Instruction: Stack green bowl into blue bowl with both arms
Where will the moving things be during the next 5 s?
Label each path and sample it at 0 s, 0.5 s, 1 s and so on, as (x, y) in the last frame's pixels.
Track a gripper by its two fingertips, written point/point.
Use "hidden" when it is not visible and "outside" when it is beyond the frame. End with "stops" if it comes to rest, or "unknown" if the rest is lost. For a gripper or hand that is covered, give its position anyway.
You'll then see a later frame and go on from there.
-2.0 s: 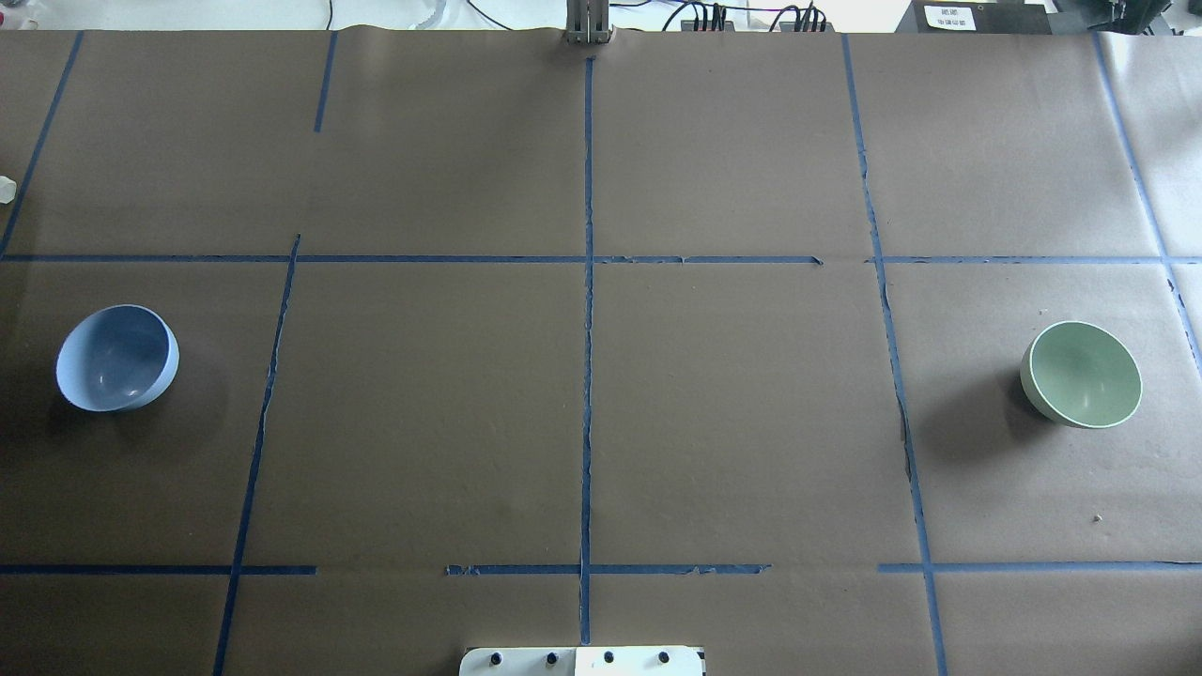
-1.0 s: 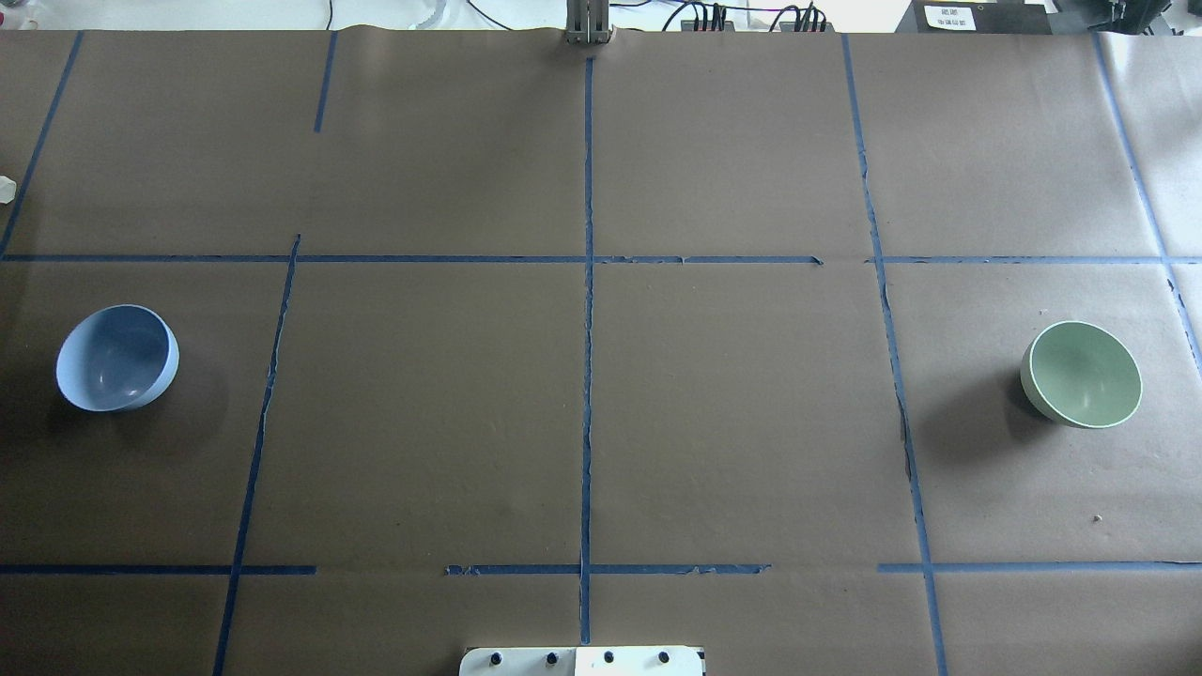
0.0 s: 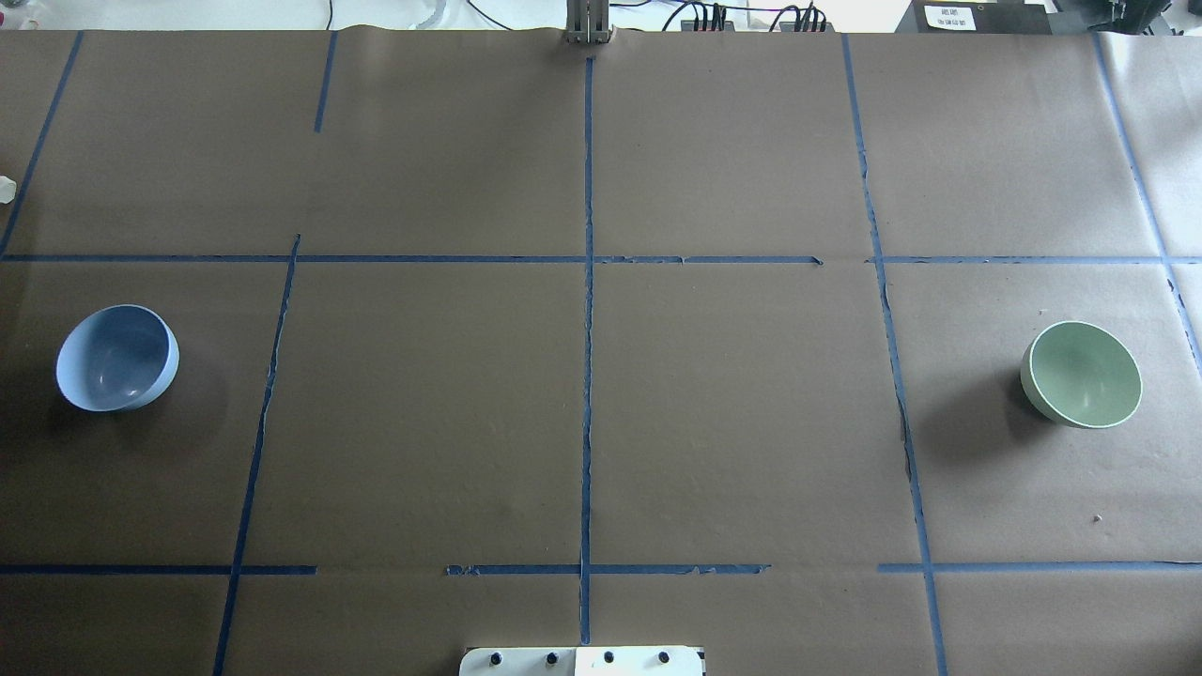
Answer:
blue bowl: (118, 359) (118, 359) (118, 359) (142, 349) (255, 305) (487, 304) (568, 360) (597, 389) (590, 390) stops
robot's left gripper: outside outside outside/(60, 363) (47, 365)/(98, 365) (186, 319)/(190, 318) (444, 330)/(447, 329) (544, 395)/(547, 394) (545, 406)/(549, 405) (538, 406)/(542, 405) (513, 395)/(547, 384) (473, 384)/(540, 362)

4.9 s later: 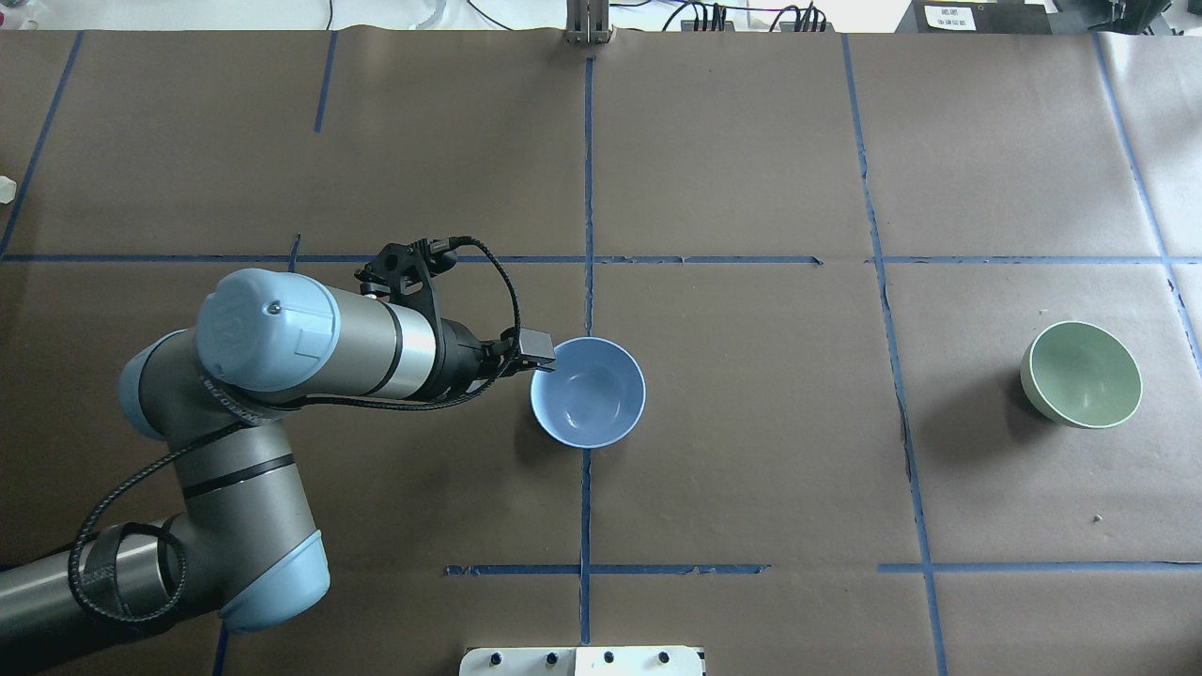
green bowl: (1082, 374) (1082, 374) (1082, 374) (1055, 377) (904, 366) (679, 354) (560, 374) (560, 377) (567, 372) (575, 371) (581, 381)
robot's left gripper: (479, 385)/(546, 363) (460, 387)/(527, 364) (458, 388)/(525, 366) (458, 383)/(526, 360) (434, 332)/(502, 302) (427, 317)/(494, 283) stops
robot's right gripper: outside (1127, 341)/(1181, 335) (1064, 365)/(1116, 365) (1064, 377)/(1073, 377) (938, 375)/(943, 376) (690, 371)/(696, 373) (592, 397)/(599, 400) (596, 397)/(602, 400) (605, 390)/(611, 393) (611, 390)/(617, 393) (599, 387)/(628, 400)

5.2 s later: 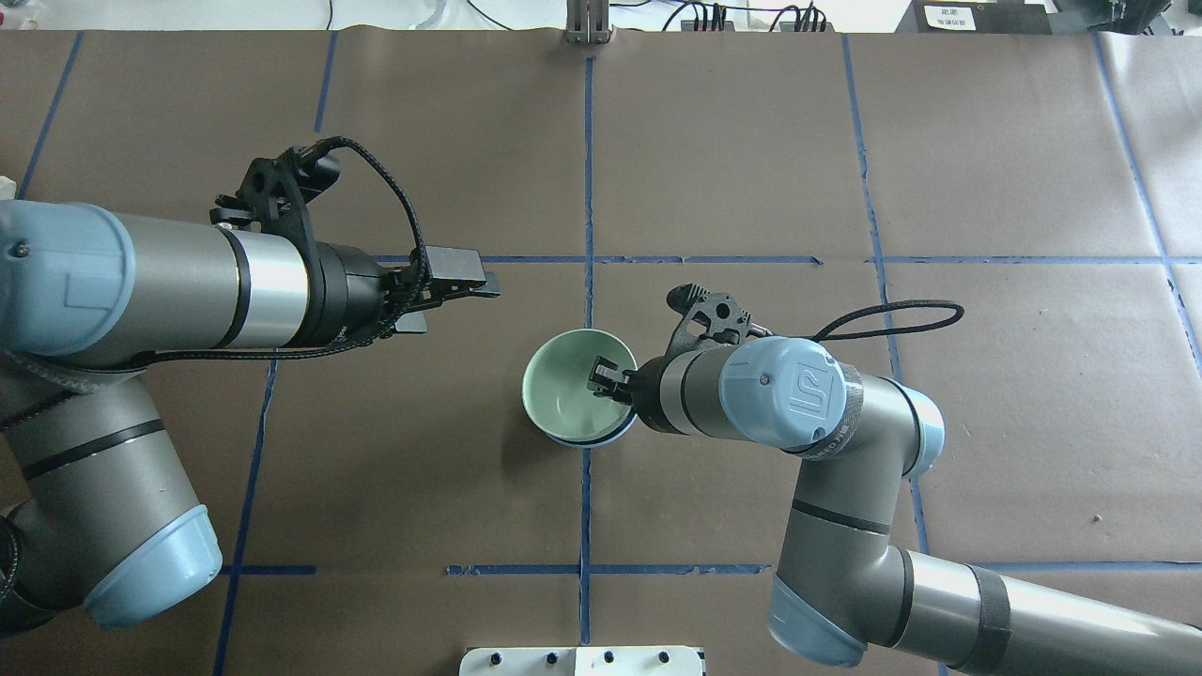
robot's left gripper: (426, 320)/(493, 286) (422, 319)/(489, 286) (315, 315)/(385, 302) (92, 301)/(163, 317) outside outside outside outside outside outside outside
robot's right gripper: (594, 378)/(640, 398) (707, 345)/(771, 378) (961, 304)/(1031, 314) (1194, 276)/outside outside outside outside outside outside outside outside

